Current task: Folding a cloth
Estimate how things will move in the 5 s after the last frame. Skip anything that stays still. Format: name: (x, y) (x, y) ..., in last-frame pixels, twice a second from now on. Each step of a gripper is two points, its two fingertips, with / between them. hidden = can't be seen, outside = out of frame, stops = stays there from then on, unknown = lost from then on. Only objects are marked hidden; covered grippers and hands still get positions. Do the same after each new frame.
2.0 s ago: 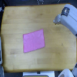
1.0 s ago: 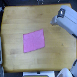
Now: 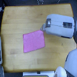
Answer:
pink cloth: (34, 41) (34, 41) (34, 41) (34, 41) (34, 41) (35, 41) (35, 40) (35, 40) (34, 40) (34, 40) (32, 41)
robot gripper: (43, 32)/(50, 32) (41, 35)/(48, 34) (40, 37)/(47, 36) (40, 38)/(47, 38) (41, 39)/(46, 39) (42, 39)/(45, 39) (43, 39)/(44, 39) (42, 38)/(43, 38) (41, 37)/(42, 36) (38, 37)/(39, 37) (34, 39)/(34, 39)

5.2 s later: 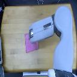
pink cloth: (32, 41) (30, 42) (30, 42) (30, 42) (30, 41) (29, 41) stops
robot gripper: (32, 40)/(32, 39) (27, 40)/(27, 40) (26, 41)/(27, 41) (26, 42)/(27, 42) (25, 41)/(27, 41) (24, 41)/(27, 40) (23, 40)/(28, 40) (22, 39)/(29, 38) (23, 35)/(30, 35) (27, 29)/(35, 29) (31, 23)/(39, 23)

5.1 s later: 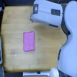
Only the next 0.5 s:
robot gripper: (32, 22)/(40, 22) (40, 20)/(47, 21)

